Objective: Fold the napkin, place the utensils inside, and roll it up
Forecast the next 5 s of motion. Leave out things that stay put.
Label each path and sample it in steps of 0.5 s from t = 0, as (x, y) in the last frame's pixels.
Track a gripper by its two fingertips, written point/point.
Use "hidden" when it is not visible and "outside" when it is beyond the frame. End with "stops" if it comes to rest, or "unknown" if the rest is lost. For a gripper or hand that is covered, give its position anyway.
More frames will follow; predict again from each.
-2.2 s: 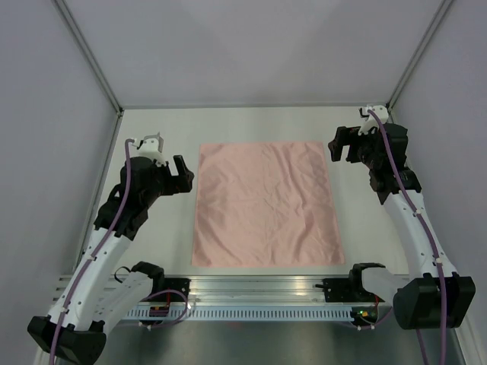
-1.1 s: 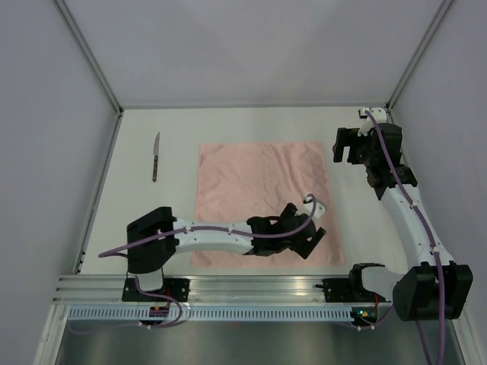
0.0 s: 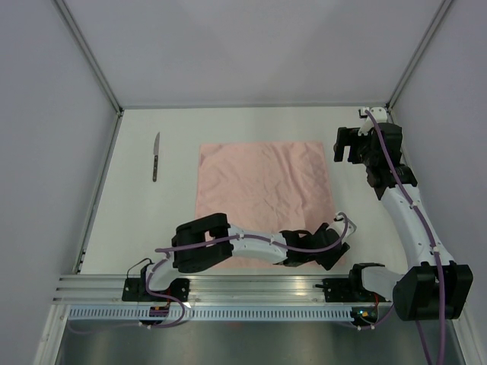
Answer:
robot's left gripper: (327, 247)/(337, 258) (329, 249)/(333, 253) (323, 241)/(323, 242) (315, 235)/(316, 236) (309, 235)/(313, 239) (314, 243)/(321, 254) (325, 247)/(332, 261) (328, 254)/(334, 268) stops

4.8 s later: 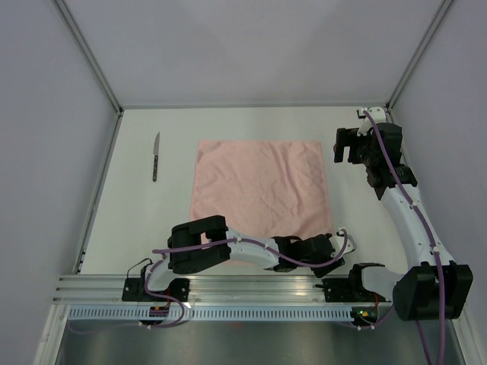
robot's left gripper: (328, 255)/(334, 268) (328, 255)/(334, 268) (329, 255)/(334, 265) (330, 257)/(332, 260) (327, 250)/(332, 262) (329, 251)/(334, 267) (329, 249)/(334, 264) (330, 253)/(331, 256) (329, 253)/(329, 253) (330, 248)/(330, 248) (325, 244)/(325, 244)

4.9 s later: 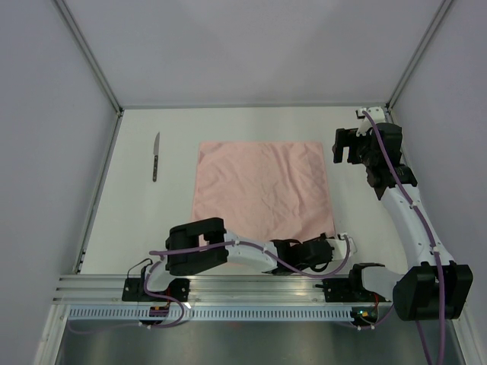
robot's left gripper: (326, 245)/(326, 245) (327, 245)/(327, 245) (329, 249)/(334, 263) (333, 250)/(338, 265) (333, 252)/(337, 262) (334, 255)/(334, 255) (329, 247)/(329, 247) (328, 238)/(328, 238) (322, 235)/(325, 240) (327, 246)/(333, 260) (335, 247)/(343, 262)

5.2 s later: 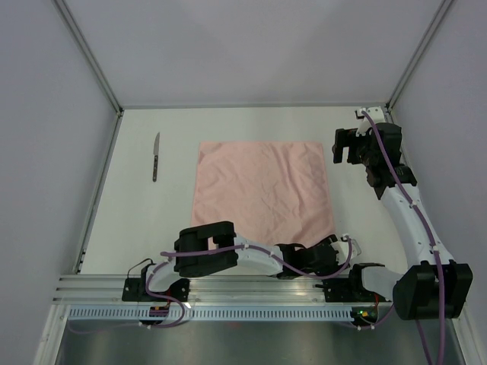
robot's left gripper: (333, 251)/(340, 265) (334, 254)/(337, 260) (334, 252)/(334, 252) (324, 237)/(324, 237) (326, 233)/(326, 233) (327, 233)/(332, 242) (332, 248)/(340, 264) (335, 250)/(340, 261) (333, 251)/(333, 251) (328, 238)/(328, 238) (321, 224)/(321, 224)

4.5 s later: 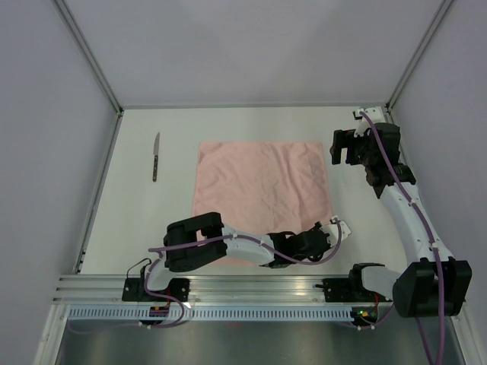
pink cloth napkin: (261, 203) (259, 202) (256, 200) (250, 194) (243, 188) (240, 185) (238, 184) stops
robot's left gripper: (328, 237)/(328, 237) (321, 223)/(321, 223) (308, 205)/(308, 205) (276, 176)/(276, 176) (241, 158)/(241, 158) (223, 137)/(223, 137) (214, 140)/(214, 140) (210, 136)/(210, 136) (207, 136)/(207, 136) (204, 135)/(204, 135) (203, 134)/(203, 134)

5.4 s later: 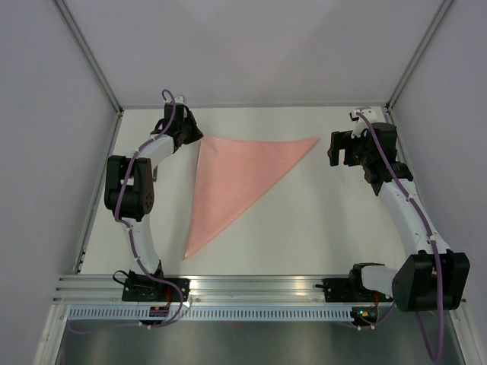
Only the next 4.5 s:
dark-handled knife: (156, 157) (156, 157) (156, 157) (156, 157) (156, 157) (155, 157) (162, 151) (181, 138) (242, 164) (256, 184)
robot's left gripper: (202, 135)/(202, 135) (197, 138)/(206, 134) (171, 140)/(182, 134) (149, 158)/(160, 151) (152, 165)/(163, 159) (157, 162)/(157, 162) (160, 160)/(160, 160) (177, 143)/(177, 143) (237, 171)/(237, 171) (250, 192)/(250, 192)
robot's right gripper: (329, 151)/(355, 147) (329, 152)/(355, 147) (329, 152)/(355, 147) (327, 153)/(352, 148) (326, 153)/(351, 148) (326, 153)/(351, 148) (326, 154)/(351, 149) (324, 154)/(348, 148) (321, 155)/(345, 149) (320, 155)/(344, 149)

